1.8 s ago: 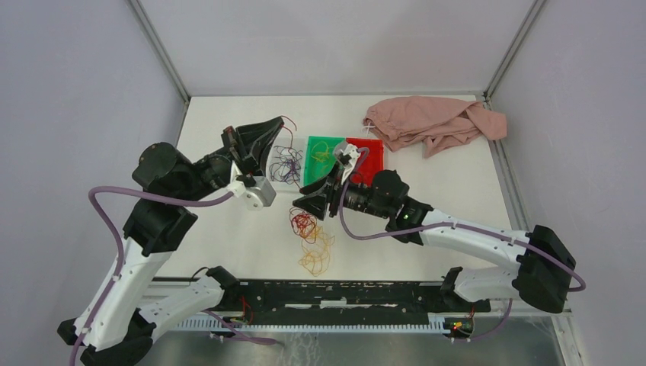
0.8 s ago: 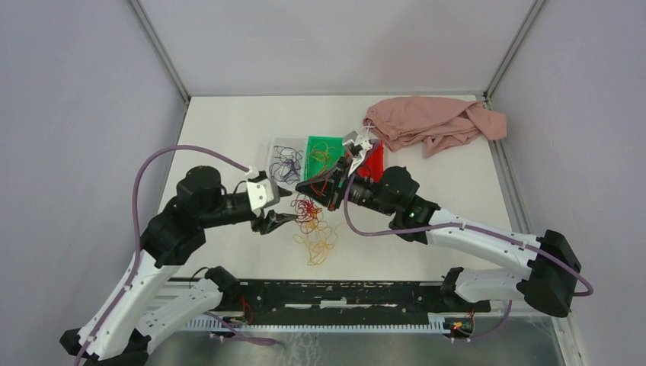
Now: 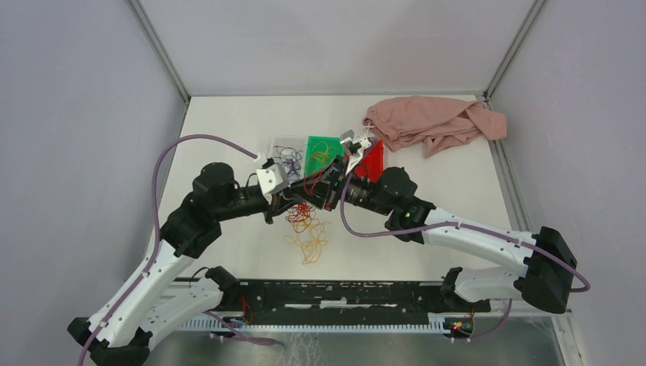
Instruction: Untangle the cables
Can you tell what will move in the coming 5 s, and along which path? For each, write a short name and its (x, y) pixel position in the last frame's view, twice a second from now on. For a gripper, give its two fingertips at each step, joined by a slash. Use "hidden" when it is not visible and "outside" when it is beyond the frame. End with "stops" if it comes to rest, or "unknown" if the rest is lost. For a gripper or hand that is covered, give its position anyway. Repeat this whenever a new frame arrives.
long red cable: (305, 203) (297, 185) (296, 185) (299, 193) (300, 191) (301, 190) (302, 188) (302, 188) (302, 189) (303, 190) (308, 195)
short red cable: (300, 215) (296, 208) (294, 208) (294, 210) (295, 210) (296, 210) (297, 209) (301, 213) (302, 212) (304, 218) (309, 232)
yellow cable: (309, 241) (305, 238) (303, 233) (302, 230) (306, 236) (309, 243) (313, 249) (309, 239) (323, 251) (295, 253) (298, 257)
robot's left gripper: (306, 197)/(306, 198) (303, 189)/(303, 189) (303, 187)/(303, 187) (305, 189)/(305, 189) (306, 188)/(306, 188) (309, 182)/(309, 182) (307, 167)/(307, 167) (305, 177)/(305, 177) stops
robot's right gripper: (289, 189)/(290, 186) (306, 211)/(311, 196) (304, 197)/(312, 186) (297, 191)/(305, 182) (293, 198)/(300, 190) (280, 189)/(287, 183) (279, 207)/(288, 202) (305, 200)/(317, 192) (315, 203)/(326, 192) (313, 206)/(323, 195) (289, 209)/(296, 201)

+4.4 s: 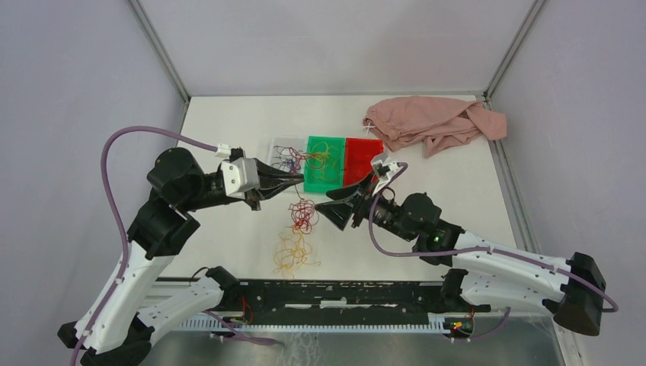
long red cable: (303, 189) (307, 194) (307, 188) (306, 180) (306, 171) (301, 145) (275, 102) (235, 83) (199, 97) (179, 110) (163, 102)
short red cable: (303, 216) (309, 231) (309, 225) (309, 218) (309, 212) (311, 222) (315, 237) (317, 233) (308, 224) (281, 217) (253, 233)
yellow cable: (295, 253) (297, 256) (297, 256) (297, 252) (298, 248) (296, 246) (296, 243) (295, 239) (292, 238) (284, 241) (272, 251)
robot's left gripper: (305, 177)/(305, 177) (308, 174)/(308, 174) (306, 169)/(306, 169) (308, 167)/(308, 167) (308, 157)/(308, 157) (303, 121)/(303, 121) (271, 56)/(271, 56) outside outside outside (196, 9)/(196, 9)
robot's right gripper: (315, 206)/(325, 194) (293, 208)/(300, 200) (305, 210)/(316, 200) (312, 207)/(322, 188) (281, 204)/(287, 194) (289, 213)/(295, 207) (296, 219)/(302, 213) (299, 224)/(308, 217) (301, 228)/(312, 221) (305, 230)/(316, 224) (278, 210)/(288, 189)

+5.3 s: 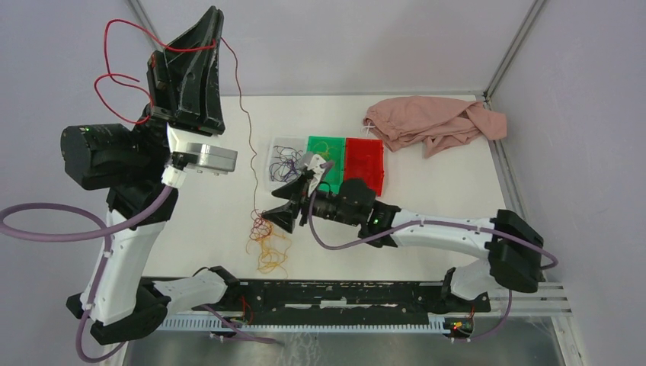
long red cable: (179, 96) (176, 96) (231, 99) (297, 154) (310, 174) (303, 178) (304, 176) (305, 177) (305, 175) (303, 157) (301, 134)
short red cable: (259, 227) (260, 227) (265, 220) (291, 219) (295, 218) (294, 215) (293, 214) (296, 212) (296, 208) (298, 213) (303, 222)
yellow cable: (270, 251) (271, 252) (271, 249) (281, 248) (284, 248) (284, 246) (284, 247) (285, 245) (283, 242) (285, 241) (288, 239)
robot's left gripper: (221, 11)/(221, 11) (219, 16)/(219, 16) (242, 51)/(242, 51) (294, 171)/(294, 171) (296, 201)/(296, 202) (285, 176)/(294, 194) (293, 179)/(297, 187) (298, 177)/(298, 177) (301, 168)/(301, 168) (303, 171)/(303, 171) (305, 157)/(305, 157)
robot's right gripper: (262, 214)/(271, 194) (247, 199)/(256, 188) (266, 179)/(266, 179) (284, 179)/(284, 179) (286, 177)/(286, 177) (285, 176)/(285, 176) (283, 178)/(284, 177) (301, 204)/(310, 188) (301, 215)/(307, 200) (280, 191)/(288, 180) (279, 194)/(284, 188)

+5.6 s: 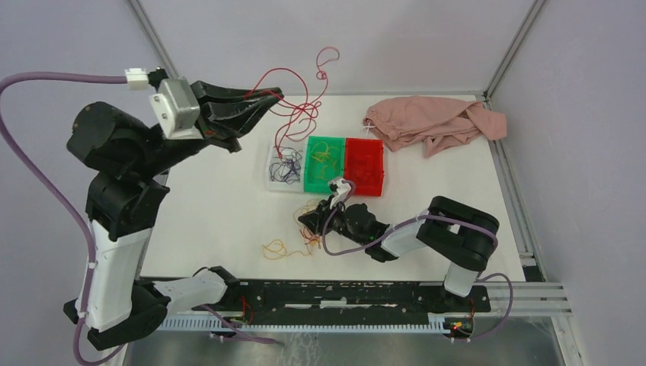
long red cable: (299, 105) (298, 123) (297, 140) (297, 150) (297, 158) (297, 163) (300, 161) (311, 151) (345, 131) (364, 141) (363, 164)
robot's left gripper: (283, 91)/(283, 91) (276, 87)/(276, 87) (293, 114)/(293, 114) (292, 125)/(292, 125) (295, 136)/(295, 136) (298, 144)/(298, 144) (296, 139)/(296, 139) (306, 138)/(306, 138) (344, 108)/(344, 108) (368, 119)/(368, 119) (358, 140)/(358, 140)
robot's right gripper: (298, 217)/(303, 215) (297, 212)/(307, 206) (313, 199)/(322, 185) (316, 188)/(328, 174) (321, 173)/(327, 167) (336, 155)/(336, 155) (329, 171)/(329, 171) (326, 181)/(333, 175) (369, 169)/(389, 168) (398, 171)/(421, 174) (404, 168)/(427, 172)

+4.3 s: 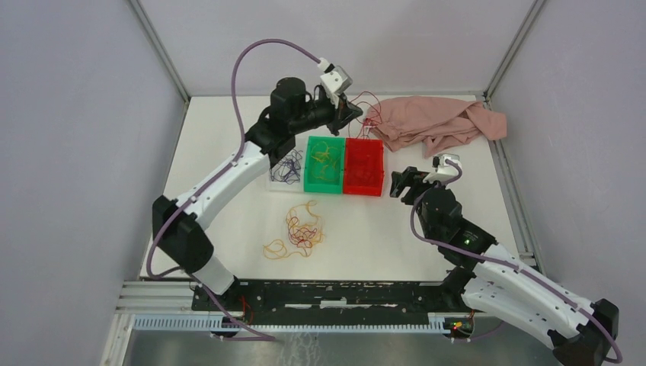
long red cable: (364, 131) (363, 162) (363, 168) stops
robot's left gripper: (363, 112)/(363, 112) (363, 130)/(363, 130) (357, 155)/(357, 155) (349, 151)/(362, 169) (332, 144)/(343, 170) (289, 215)/(289, 238) (306, 220)/(305, 235) (306, 225)/(305, 233) (305, 219)/(305, 219) (298, 228)/(293, 249) (300, 235)/(294, 250)
robot's right gripper: (394, 172)/(417, 174) (403, 168)/(426, 173) (405, 167)/(428, 172) (401, 169)/(424, 173) (373, 173)/(396, 172) (354, 182)/(368, 178) (358, 185)/(367, 182) (364, 182)/(370, 180) (362, 181)/(367, 180) (349, 190)/(358, 188) (350, 190)/(358, 187)

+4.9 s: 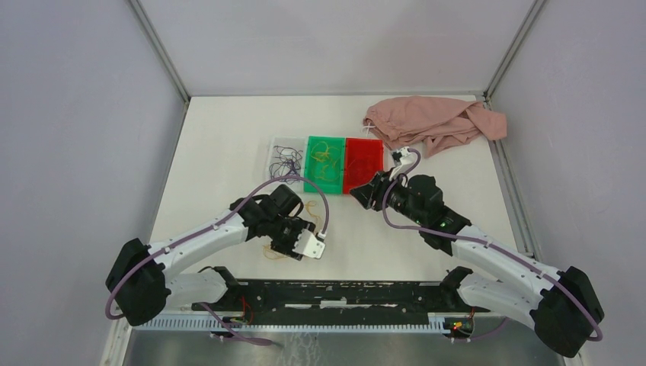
short red cable: hidden (301, 231) (313, 229) (322, 224) (319, 211) (316, 198) (314, 192) (312, 190) (312, 184) (317, 185) (323, 175)
yellow cable: (295, 235) (295, 235) (298, 238) (301, 241) (301, 236) (300, 231) (300, 229) stops
robot's left gripper: (301, 236)/(295, 251) (299, 235)/(296, 241) (308, 228)/(308, 228) (316, 220)/(316, 220) (315, 201)/(315, 201) (313, 186)/(313, 186) (313, 184)/(313, 184) (312, 183)/(312, 183) (312, 175)/(312, 175) (318, 177)/(318, 177) (324, 161)/(324, 161)
robot's right gripper: (350, 190)/(358, 187) (351, 189)/(358, 187) (347, 189)/(357, 186) (330, 194)/(338, 187) (326, 202)/(332, 190) (320, 205)/(330, 192) (313, 195)/(324, 183) (311, 185)/(321, 177) (308, 180)/(319, 172) (316, 168)/(329, 161) (308, 169)/(323, 162)

